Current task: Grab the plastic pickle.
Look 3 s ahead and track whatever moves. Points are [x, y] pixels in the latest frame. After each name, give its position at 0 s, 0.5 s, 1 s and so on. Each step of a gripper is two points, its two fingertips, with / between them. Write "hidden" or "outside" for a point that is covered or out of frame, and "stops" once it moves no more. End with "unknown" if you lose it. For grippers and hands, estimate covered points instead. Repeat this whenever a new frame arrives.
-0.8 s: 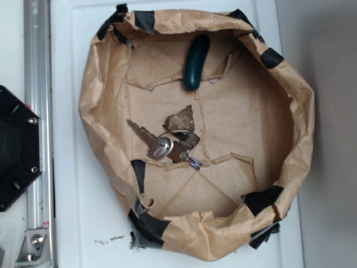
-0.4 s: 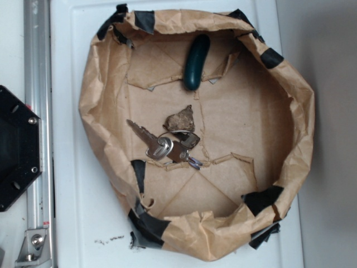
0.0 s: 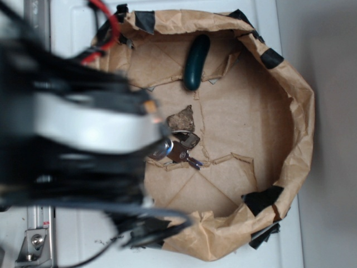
dark green plastic pickle: [196, 62] hidden hidden [196, 62] [199, 66] [199, 73] [191, 77]
black robot gripper: [137, 195]/[131, 114] [178, 150]/[151, 92] [219, 105]/[170, 70] [223, 87]/[172, 60] [220, 83]/[182, 64] [213, 86]/[185, 71] [202, 92]/[177, 76]

